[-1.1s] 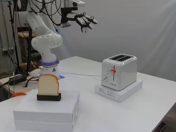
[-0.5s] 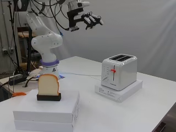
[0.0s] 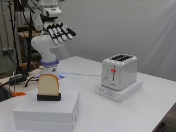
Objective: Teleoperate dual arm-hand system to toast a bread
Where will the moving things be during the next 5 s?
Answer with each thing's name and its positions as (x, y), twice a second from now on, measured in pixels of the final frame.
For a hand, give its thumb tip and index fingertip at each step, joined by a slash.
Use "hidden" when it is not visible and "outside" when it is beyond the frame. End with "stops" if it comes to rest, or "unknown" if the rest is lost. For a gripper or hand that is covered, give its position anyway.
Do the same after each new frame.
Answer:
slice of bread: (49, 86) (49, 86) (48, 87) (48, 87) (75, 62) (113, 45) (131, 49) (124, 57) (124, 57) stops
five-fingered robot hand: (75, 35)/(71, 39) (56, 52)/(51, 59) (63, 71)/(65, 80) (47, 81)/(46, 87) (77, 53)/(79, 54) (109, 43)/(118, 42) (128, 46)/(138, 48) (122, 53)/(133, 56) (119, 53)/(123, 57) (119, 70)/(125, 77) (114, 69)/(119, 80)

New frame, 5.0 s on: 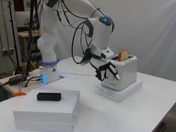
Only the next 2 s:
slice of bread: (123, 58) (123, 60) (123, 65) stops
red toaster lever: (113, 71) (113, 73) (112, 79) stops
five-fingered robot hand: (114, 69)/(119, 80) (114, 72)/(120, 87) (114, 71)/(117, 86) (119, 39)/(126, 41) (112, 26)/(119, 27)

